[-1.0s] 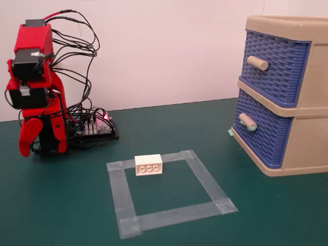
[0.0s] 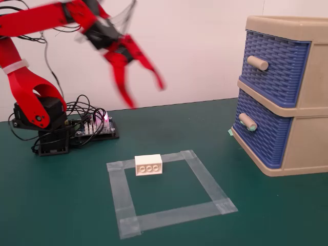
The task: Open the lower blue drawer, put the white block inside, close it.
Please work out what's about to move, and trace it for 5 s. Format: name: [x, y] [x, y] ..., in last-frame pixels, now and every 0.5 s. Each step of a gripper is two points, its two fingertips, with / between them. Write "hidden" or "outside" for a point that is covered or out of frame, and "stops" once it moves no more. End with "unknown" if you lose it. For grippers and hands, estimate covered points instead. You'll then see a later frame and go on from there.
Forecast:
white block: [149, 165] [149, 165] [149, 165] [149, 165] [149, 165] [149, 165] [149, 165] [149, 165] [149, 165] [148, 162] [159, 127]
blue drawer with green-marked handle: [288, 124] [288, 124] [288, 124] [288, 124] [268, 126] [251, 127] stops
red robot gripper: [133, 108]/[163, 89] [171, 116]/[192, 97] [209, 125]/[222, 105] [248, 134]/[251, 113] [224, 132]/[229, 116] [197, 129]/[205, 114] [154, 127]/[171, 106] [120, 141]/[140, 130] [142, 168]/[146, 155] [144, 174]/[147, 160] [154, 138]/[160, 123]

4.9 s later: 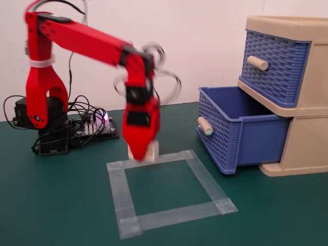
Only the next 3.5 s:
white block: [143, 151] [211, 65] [235, 110] hidden hidden hidden hidden hidden
blue drawer with green-marked handle: [248, 128] [248, 128] [249, 128] [255, 127] [271, 125] [288, 124] stops
red robot gripper: [139, 161]/[143, 149] [205, 74]/[215, 51] [225, 92]/[239, 75] [204, 113]/[225, 101] [197, 110]/[222, 98] [125, 112]/[157, 97] [11, 153]/[51, 146] [19, 159]/[56, 153]

